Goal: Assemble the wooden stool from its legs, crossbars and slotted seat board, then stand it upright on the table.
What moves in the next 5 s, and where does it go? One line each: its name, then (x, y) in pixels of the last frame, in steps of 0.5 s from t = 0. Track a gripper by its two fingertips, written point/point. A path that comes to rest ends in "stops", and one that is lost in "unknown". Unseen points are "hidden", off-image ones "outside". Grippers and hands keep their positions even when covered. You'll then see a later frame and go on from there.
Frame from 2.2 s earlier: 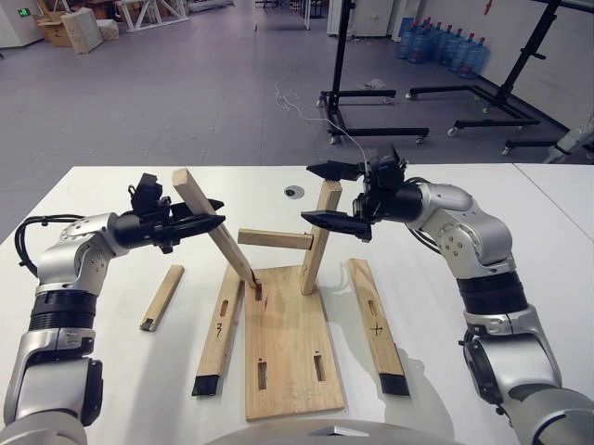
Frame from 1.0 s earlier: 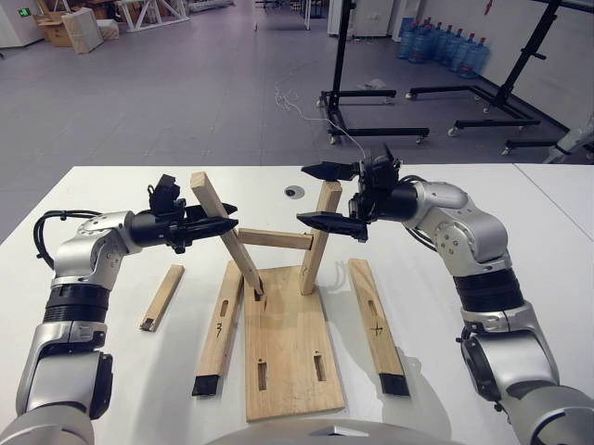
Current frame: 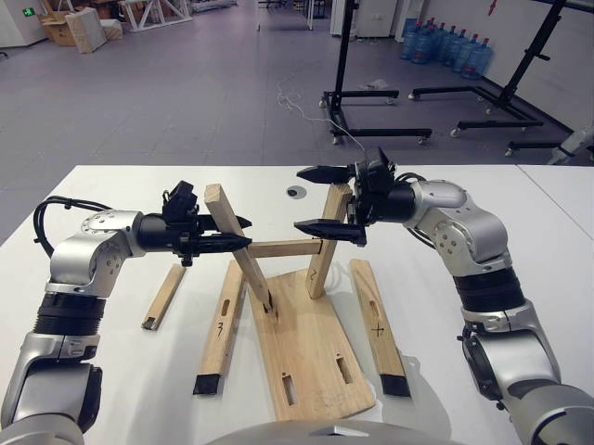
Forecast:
wooden leg: (245, 252) (241, 256) (241, 257) (244, 255) (246, 254) (248, 253) (249, 252) (250, 248) (254, 248) (257, 254) (263, 257)
wooden leg marked 2: (327, 245) (327, 245) (327, 245) (328, 245) (329, 245) (330, 244) (330, 244) (331, 241) (333, 241) (335, 241) (342, 240)
short wooden crossbar: (285, 248) (285, 248) (285, 248) (286, 248) (287, 248) (288, 248) (289, 248) (289, 245) (291, 245) (294, 249) (301, 251)
left gripper: (252, 241)/(252, 223) (248, 245)/(246, 227) (248, 246)/(246, 228) (251, 244)/(249, 227) (254, 243)/(252, 226) (258, 242)/(257, 225) (258, 242)/(258, 224) (260, 238)/(260, 221) (265, 240)/(263, 223) (268, 248)/(265, 231) (277, 254)/(273, 234)
right gripper: (293, 224)/(296, 173) (358, 224)/(340, 167) (368, 262)/(345, 204) (342, 327)/(322, 271) (324, 363)/(306, 311) (322, 359)/(306, 307) (320, 358)/(305, 306) (319, 354)/(304, 303) stops

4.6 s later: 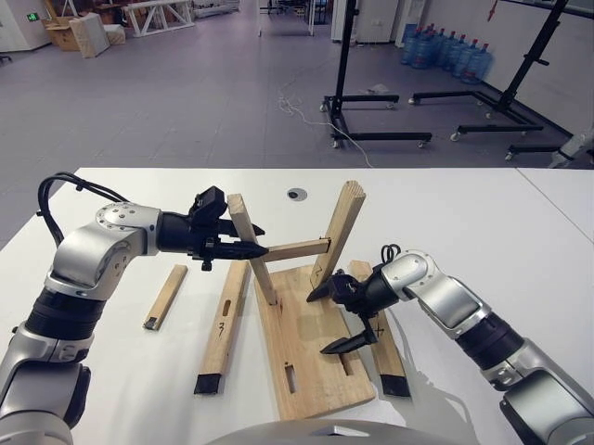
slotted wooden seat board: (307, 335) (314, 332) (327, 337) (326, 341) (325, 343) (320, 343) (315, 347) (316, 344) (283, 311) (249, 277) (247, 277)
wooden leg: (257, 256) (265, 257) (277, 259) (277, 261) (276, 261) (273, 259) (276, 258) (275, 257) (248, 229) (221, 200) (220, 200)
wooden leg marked 2: (335, 241) (343, 240) (365, 247) (364, 250) (363, 251) (359, 252) (363, 258) (359, 254) (325, 229) (291, 205) (289, 205)
short wooden crossbar: (294, 249) (303, 251) (318, 255) (318, 258) (317, 258) (314, 259) (318, 262) (315, 258) (284, 231) (253, 204) (252, 204)
wooden leg marked 3: (224, 324) (224, 324) (224, 324) (220, 326) (219, 327) (220, 327) (222, 324) (222, 324) (203, 318) (185, 311) (179, 309)
left gripper: (269, 250)/(265, 233) (278, 255)/(275, 235) (290, 258)/(288, 238) (289, 260)/(288, 240) (288, 260)/(287, 241) (284, 259)/(284, 239) (287, 259)/(288, 239) (285, 254)/(286, 235) (260, 243)/(255, 214) (235, 233)/(224, 193) (192, 225)/(167, 193)
right gripper: (320, 351)/(306, 300) (318, 350)/(305, 300) (335, 309)/(316, 254) (368, 336)/(346, 280) (399, 286)/(391, 245) (379, 256)/(369, 215) (350, 271)/(335, 228) (335, 262)/(328, 218) (334, 231)/(337, 191) (333, 199)/(347, 163) (341, 200)/(357, 166)

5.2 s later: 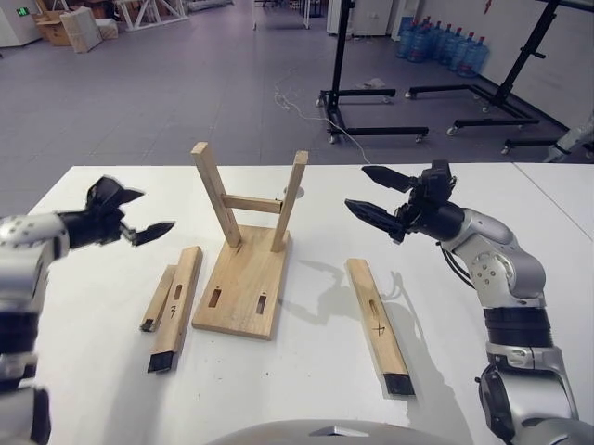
short wooden crossbar: (160, 298) (162, 298) (162, 298) (162, 298) (158, 296) (154, 294) (128, 262) (170, 145) (271, 172) (294, 182) (294, 180)
left gripper: (175, 222)/(145, 193) (170, 305)/(122, 292) (160, 293)/(113, 281) (164, 299)/(120, 287) (166, 302)/(125, 290) (159, 299)/(135, 292) (134, 266)/(116, 264) (177, 159)/(154, 146) (269, 187)/(255, 172) (290, 196)/(278, 180) (291, 195)/(279, 179)
right gripper: (344, 200)/(361, 168) (350, 211)/(372, 186) (347, 214)/(368, 189) (345, 215)/(366, 191) (344, 216)/(366, 191) (344, 214)/(366, 190) (350, 209)/(372, 186) (368, 181)/(379, 163) (289, 159)/(308, 150) (281, 149)/(295, 147) (290, 147)/(297, 147)

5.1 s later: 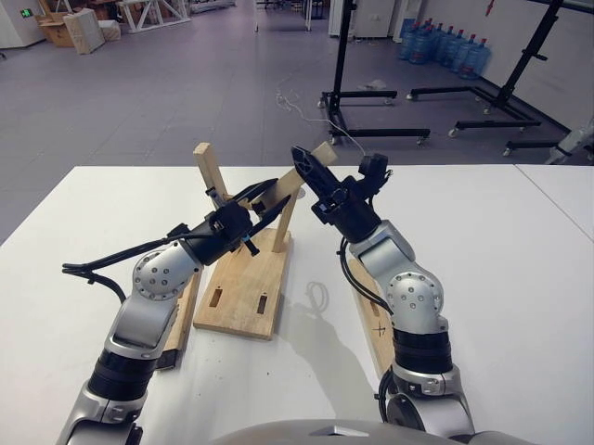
short wooden crossbar: (294, 180) (341, 189) (385, 236) (399, 280) (394, 286) (395, 285) (400, 285) (411, 285) (413, 286) (401, 277) (393, 257)
wooden leg marked 4: (378, 324) (378, 324) (378, 324) (378, 324) (378, 324) (380, 324) (383, 323) (387, 323) (387, 323) (391, 313) (386, 286)
left gripper: (291, 195)/(278, 178) (256, 202)/(235, 184) (221, 253)/(198, 238) (204, 284)/(183, 271) (202, 283)/(181, 271) (203, 283)/(182, 271) (204, 284)/(183, 271) (203, 285)/(182, 273) (202, 285)/(181, 273) (203, 284)/(182, 271) (210, 272)/(188, 259)
right gripper: (291, 146)/(298, 146) (339, 160)/(347, 160) (379, 210)/(388, 209) (390, 255)/(397, 254) (385, 261)/(393, 260) (388, 260)/(395, 259) (394, 260)/(401, 260) (405, 260)/(413, 260) (409, 260)/(417, 260) (393, 254)/(402, 252) (380, 245)/(390, 243)

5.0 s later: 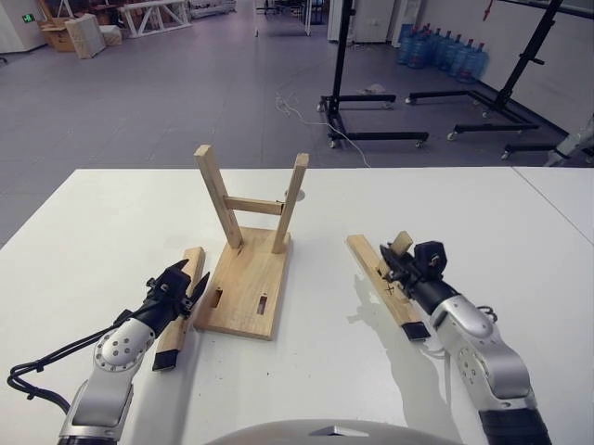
short wooden crossbar: (393, 257) (393, 256) (391, 256) (393, 254) (394, 252) (394, 252) (377, 254) (348, 217) (319, 179) (294, 166) (272, 168)
wooden leg marked 4: (386, 286) (386, 286) (386, 286) (387, 284) (387, 283) (386, 283) (375, 282) (313, 243) (252, 204) (222, 193) (213, 201)
left gripper: (210, 272)/(188, 259) (204, 272)/(182, 259) (204, 273)/(183, 260) (203, 277)/(181, 265) (202, 282)/(180, 270) (207, 282)/(184, 271) (212, 273)/(188, 262) (233, 240)/(217, 225) (255, 207)/(246, 187) (248, 183)/(242, 169) (223, 165)/(216, 162)
right gripper: (380, 245)/(390, 243) (384, 208)/(402, 204) (388, 172)/(409, 169) (404, 210)/(428, 206) (420, 248)/(446, 244) (371, 294)/(400, 283) (373, 299)/(395, 291) (329, 276)/(347, 261) (285, 254)/(298, 232) (269, 246)/(278, 222) (272, 248)/(278, 226)

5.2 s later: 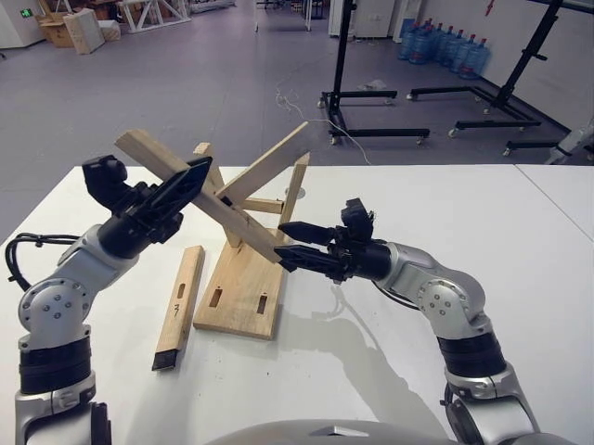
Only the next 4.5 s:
slotted wooden seat board: (248, 278) (248, 278) (248, 278) (250, 271) (251, 266) (251, 266) (260, 280) (271, 287) stops
wooden leg: (221, 201) (221, 201) (221, 201) (225, 195) (228, 190) (228, 190) (231, 202) (239, 209) stops
wooden leg marked 2: (290, 206) (290, 206) (290, 206) (292, 201) (293, 197) (293, 197) (301, 205) (311, 210) stops
short wooden crossbar: (254, 205) (254, 205) (254, 205) (257, 199) (259, 195) (259, 195) (265, 205) (274, 212) stops
short wooden crossbar: (264, 169) (204, 198) (237, 256) (231, 246) (229, 241) (238, 257) (254, 274) (268, 286) (269, 289) (265, 290)
wooden leg marked 4: (210, 204) (148, 210) (189, 260) (186, 252) (184, 248) (192, 253) (205, 268) (218, 281) (217, 285) (213, 286)
left gripper: (213, 158)/(206, 159) (162, 192)/(158, 172) (204, 249)/(203, 227) (200, 246)/(199, 223) (198, 246)/(198, 221) (208, 259)/(212, 233) (220, 273)/(226, 247) (234, 293)/(233, 265) (229, 310)/(226, 274) (215, 312)/(220, 267)
right gripper: (274, 248)/(278, 227) (319, 233)/(325, 215) (318, 221)/(325, 203) (313, 224)/(319, 206) (308, 226)/(315, 209) (307, 228)/(315, 209) (309, 224)/(317, 207) (312, 218)/(320, 201) (314, 213)/(322, 197) (316, 210)/(325, 194)

